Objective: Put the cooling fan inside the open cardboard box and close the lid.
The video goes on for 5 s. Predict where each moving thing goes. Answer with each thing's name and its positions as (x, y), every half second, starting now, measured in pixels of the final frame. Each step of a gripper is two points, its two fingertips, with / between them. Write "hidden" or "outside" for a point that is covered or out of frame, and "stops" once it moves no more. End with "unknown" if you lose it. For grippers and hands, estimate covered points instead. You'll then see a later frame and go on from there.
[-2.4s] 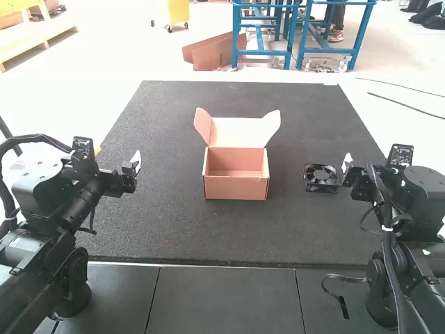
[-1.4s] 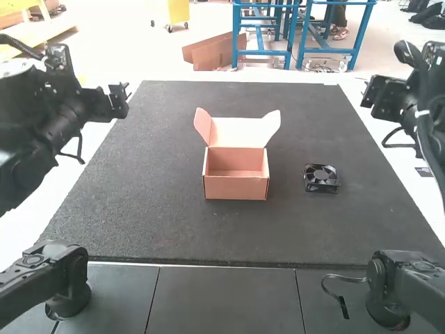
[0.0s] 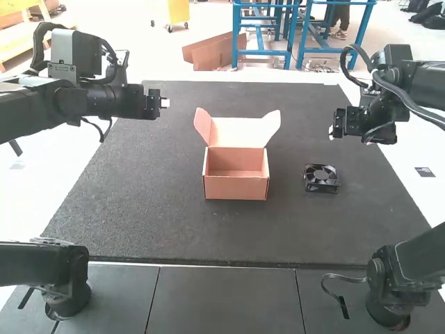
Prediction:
black cooling fan: (321, 178) (321, 178) (321, 178) (321, 178) (321, 178) (321, 178) (326, 180) (325, 177) (327, 131) (288, 136) (254, 143)
robot's left gripper: (134, 101)/(167, 102) (160, 109)/(191, 114) (164, 115)/(195, 120) (164, 115)/(195, 120) (164, 114)/(195, 120) (164, 115)/(195, 120) (163, 113)/(194, 118) (163, 113)/(193, 118) (163, 112)/(194, 117) (162, 114)/(192, 120) (153, 122)/(184, 129)
robot's right gripper: (334, 137)/(368, 140) (339, 160)/(371, 164) (333, 164)/(364, 168) (334, 167)/(364, 171) (333, 173)/(363, 176) (333, 178)/(362, 182) (342, 181)/(342, 181) (341, 177)/(341, 177) (346, 136)/(346, 136) (306, 140)/(306, 140) (273, 145)/(273, 145)

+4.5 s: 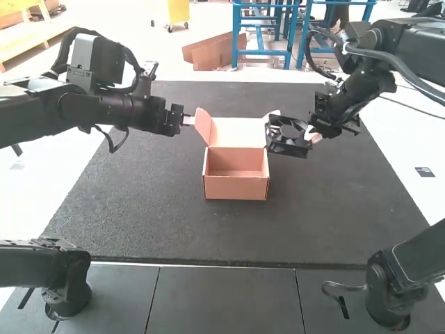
black cooling fan: (288, 136) (254, 143) (241, 141) (236, 147) (235, 157) (235, 165) (235, 175) stops
robot's left gripper: (162, 114)/(192, 120) (153, 122)/(184, 129) (150, 121)/(181, 129) (150, 120)/(181, 127) (150, 118)/(181, 125) (150, 117)/(182, 124) (149, 114)/(181, 122) (141, 109)/(175, 112) (131, 113)/(165, 113) (144, 115)/(175, 115) (152, 114)/(182, 114)
robot's right gripper: (306, 140)/(306, 140) (273, 145)/(273, 145) (254, 142)/(254, 142) (253, 148)/(253, 148) (251, 158)/(251, 158) (250, 164)/(250, 164) (241, 162)/(255, 164) (237, 94)/(264, 103) (272, 91)/(301, 90) (275, 98)/(305, 97) (273, 101)/(301, 101)

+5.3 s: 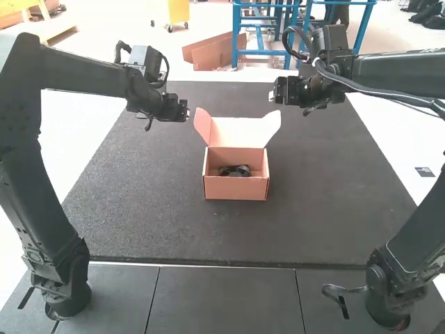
robot's left gripper: (156, 115)/(185, 115) (163, 111)/(191, 111) (167, 113)/(195, 113) (174, 114)/(202, 114) (181, 116)/(208, 116) (181, 117)/(208, 117) (181, 118)/(208, 118) (181, 119)/(208, 119) (180, 121)/(208, 121) (183, 127)/(210, 128) (182, 131)/(209, 132)
robot's right gripper: (272, 99)/(300, 100) (269, 102)/(296, 104) (265, 101)/(292, 104) (264, 111)/(289, 114) (271, 109)/(286, 112) (273, 117)/(280, 118) (275, 117)/(276, 118) (275, 118)/(275, 118) (268, 117)/(268, 117) (270, 121)/(270, 121) (265, 126)/(265, 126)

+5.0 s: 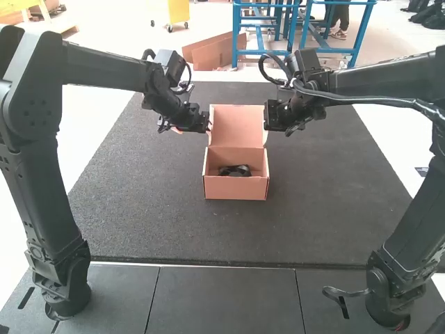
cardboard box with hinged lid: (236, 153) (236, 152) (236, 153) (236, 153) (236, 156) (236, 159) (236, 160) (236, 161) (236, 161) (236, 165) (236, 170)
robot's left gripper: (182, 131)/(209, 132) (181, 134)/(208, 135) (181, 128)/(209, 130) (178, 130)/(206, 131) (178, 139)/(207, 141) (175, 146)/(204, 149) (171, 152)/(200, 155) (167, 142)/(197, 144) (168, 108)/(199, 110) (203, 120)/(232, 125) (207, 138)/(235, 143)
robot's right gripper: (265, 126)/(265, 126) (269, 134)/(269, 134) (268, 137)/(268, 137) (266, 142)/(266, 142) (266, 153)/(266, 153) (268, 164)/(268, 164) (259, 169)/(273, 169) (255, 143)/(283, 143) (283, 107)/(315, 100) (289, 107)/(322, 99) (292, 118)/(323, 112)

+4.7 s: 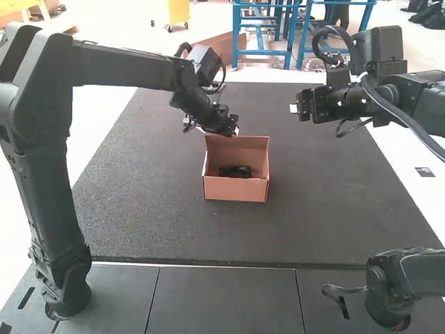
robot's left gripper: (206, 129)/(234, 135) (206, 150)/(233, 156) (207, 157)/(234, 164) (206, 160)/(233, 168) (206, 145)/(233, 153) (156, 93)/(189, 95) (131, 84)/(166, 87) (104, 97)/(142, 101) (102, 121)/(140, 128) (112, 133)/(148, 143) (115, 149)/(150, 157)
robot's right gripper: (294, 109)/(326, 102) (289, 126)/(320, 121) (289, 140)/(318, 136) (288, 142)/(317, 138) (288, 133)/(317, 130) (289, 117)/(319, 115) (314, 82)/(349, 83) (335, 97)/(374, 95) (344, 108)/(384, 109) (332, 140)/(369, 138) (327, 162)/(362, 161)

